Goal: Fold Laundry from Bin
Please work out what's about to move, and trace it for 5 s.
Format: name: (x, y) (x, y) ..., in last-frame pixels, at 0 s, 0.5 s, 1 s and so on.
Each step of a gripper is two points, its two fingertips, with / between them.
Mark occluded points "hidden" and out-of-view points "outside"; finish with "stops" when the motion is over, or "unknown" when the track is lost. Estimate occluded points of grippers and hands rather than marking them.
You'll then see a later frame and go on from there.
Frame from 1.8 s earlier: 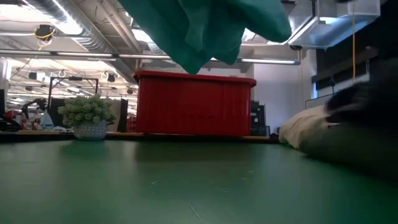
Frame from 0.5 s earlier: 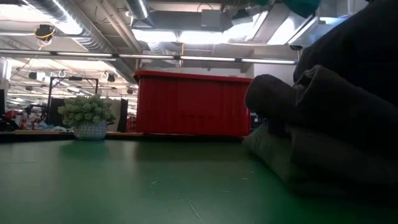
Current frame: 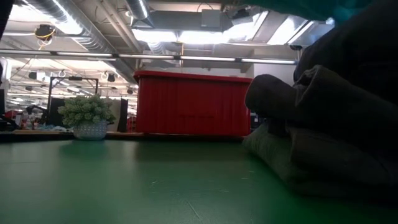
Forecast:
teal garment: (314, 5) (320, 6) (317, 4) (306, 18) (302, 26) (302, 31) (301, 36) (298, 34) (298, 32) (304, 33) (328, 44)
stack of dark folded clothes: (339, 118) (339, 118) (339, 118) (339, 118) (339, 118) (339, 118) (339, 118) (339, 118) (339, 118) (340, 122) (341, 131)
left gripper: outside outside outside outside outside (307, 14)/(303, 10) (302, 41)/(300, 36) (274, 42)/(277, 34) outside outside outside

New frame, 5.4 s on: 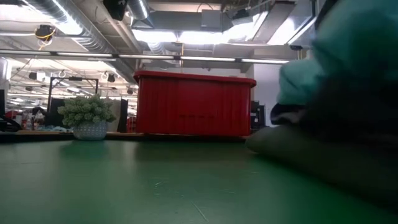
teal garment: (354, 56) (364, 85) (361, 65) (370, 75) (387, 105) (389, 98) (392, 91) (394, 86) stops
stack of dark folded clothes: (342, 141) (348, 138) (348, 137) (348, 139) (367, 141) (372, 139) (377, 137) (381, 136) stops
left gripper: (118, 21)/(123, 17) (119, 21)/(124, 17) (119, 21)/(124, 18) (119, 21)/(124, 18) (119, 21)/(124, 18) (120, 22)/(124, 18) (121, 22)/(125, 19) (125, 25)/(129, 21) (143, 35)/(146, 32) (153, 52)/(156, 49) (155, 69)/(157, 65)
right gripper: outside (379, 72)/(389, 70) (367, 40)/(376, 39) (295, 123)/(302, 123) (341, 159)/(349, 159) (327, 132)/(335, 131) (313, 105)/(320, 103) (287, 75)/(293, 73) (211, 31)/(216, 33) (187, 25)/(191, 28) (198, 35)/(201, 39)

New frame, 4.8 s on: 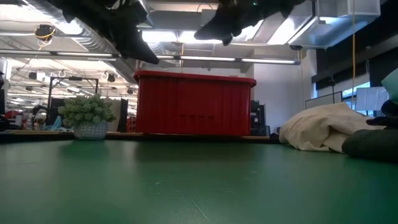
red plastic bin: (194, 103) (194, 103) (194, 103) (194, 103) (194, 104) (194, 105) (197, 105) (202, 105) (205, 106) (208, 106) (209, 106)
left gripper: (157, 64)/(159, 61) (152, 75)/(155, 72) (153, 72)/(156, 69) (155, 72)/(158, 68) (155, 80)/(156, 73) (154, 85)/(153, 77) (155, 83)/(153, 77) (156, 80)/(154, 74) stops
right gripper: (193, 35)/(197, 39) (204, 34)/(207, 38) (202, 28)/(205, 32) (199, 27)/(202, 31) (197, 32)/(200, 36) (196, 31)/(199, 34) (202, 18)/(205, 23) (218, 15)/(222, 18) (208, 57)/(215, 59) (200, 82)/(210, 84) (200, 99)/(212, 101)

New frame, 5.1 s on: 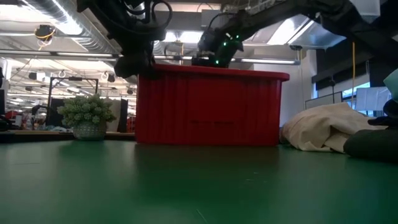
red plastic bin: (209, 106) (211, 105) (214, 104) (214, 104) (216, 105) (216, 106) (210, 106) (203, 106) (198, 104) stops
yellow shirt: hidden hidden hidden hidden (200, 55) (208, 40) (199, 40) (190, 39) (178, 45) (178, 52) (178, 73)
left gripper: (157, 80)/(155, 74) (161, 77)/(159, 71) (165, 73)/(162, 68) (165, 73)/(162, 68) (168, 75)/(165, 70) (167, 82)/(164, 77) (162, 83)/(161, 77) (158, 84)/(157, 77) (146, 62)/(148, 57) (141, 39)/(143, 35) (127, 48)/(129, 44)
right gripper: (200, 103)/(213, 104) (200, 107)/(208, 109) (200, 112)/(204, 113) (203, 63)/(206, 65) (210, 5)/(213, 7) outside outside outside outside outside (195, 18)/(197, 22)

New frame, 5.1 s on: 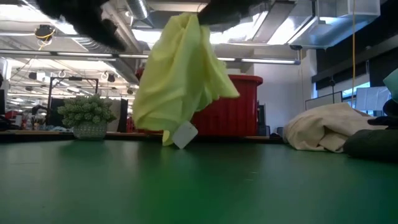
yellow shirt: (178, 78) (177, 91) (177, 99) (177, 108) (177, 114) (170, 103) (145, 67) (122, 100) (144, 115) (167, 129) (170, 129)
left gripper: (123, 52)/(126, 47) (93, 68)/(96, 64) (88, 81)/(92, 76) (84, 93)/(87, 89) (86, 99)/(90, 95) (109, 78)/(113, 73) (109, 81)/(112, 75) outside (107, 65)/(113, 57) (107, 80)/(122, 70) (130, 99)/(137, 91)
right gripper: (195, 18)/(197, 22) (190, 36)/(193, 41) (189, 52)/(192, 58) (187, 69)/(191, 75) (185, 81)/(189, 88) (184, 67)/(188, 74) outside outside (204, 56)/(210, 60) (212, 81)/(219, 84) (211, 82)/(216, 84)

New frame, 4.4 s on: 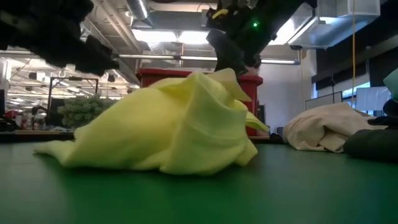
left gripper: (102, 76)/(119, 66) (125, 95)/(134, 87) (141, 107)/(145, 100) (146, 101)/(151, 94) (148, 92)/(157, 85) (142, 94)/(159, 85) (142, 95)/(160, 85) (142, 95)/(160, 85) (142, 95)/(160, 85) (142, 95)/(160, 85) (138, 92)/(158, 87)
right gripper: (213, 81)/(220, 83) (212, 82)/(217, 84) (212, 85)/(216, 87) (215, 91)/(220, 93) (218, 94)/(222, 96) (218, 94)/(222, 96) (217, 93)/(221, 95) (213, 88)/(217, 90) (207, 83)/(211, 86) (207, 83)/(211, 86) (203, 84)/(207, 86)

